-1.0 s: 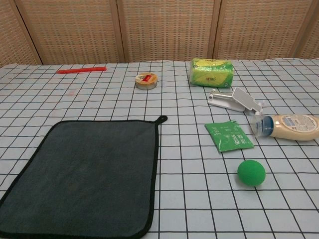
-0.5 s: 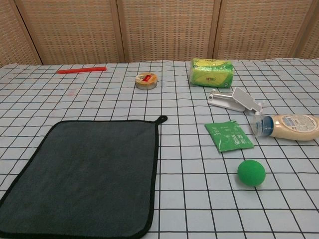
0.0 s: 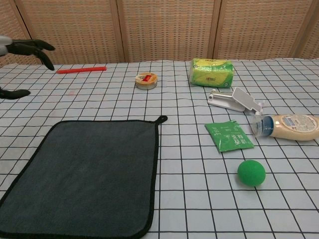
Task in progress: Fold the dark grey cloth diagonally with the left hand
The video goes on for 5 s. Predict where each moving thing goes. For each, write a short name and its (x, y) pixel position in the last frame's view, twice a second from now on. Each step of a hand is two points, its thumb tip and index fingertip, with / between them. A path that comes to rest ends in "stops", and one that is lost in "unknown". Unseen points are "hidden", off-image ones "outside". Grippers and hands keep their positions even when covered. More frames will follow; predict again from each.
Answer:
dark grey cloth with yellow underside: (86, 178) (86, 178) (86, 178) (86, 178) (86, 178) (86, 178) (86, 177) (82, 180) (76, 184) (71, 186) (65, 187)
left robot hand: (30, 92)/(53, 70) (114, 101)/(126, 93) (143, 115)/(153, 109) (147, 120)/(156, 115) (150, 125)/(156, 122) (151, 124)/(154, 122) (146, 116)/(149, 114) (115, 129)/(120, 126) (68, 160)/(74, 157) (38, 180)/(45, 176) (15, 192)/(21, 188)

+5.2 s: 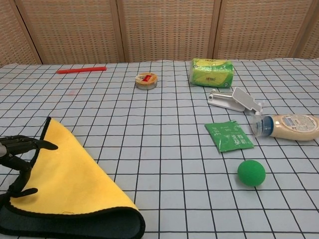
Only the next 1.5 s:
dark grey cloth with yellow underside: (62, 187) (58, 188) stops
left robot hand: (6, 197)/(12, 192) (1, 206)/(4, 201) (0, 206)/(0, 202) (0, 207)/(0, 190)

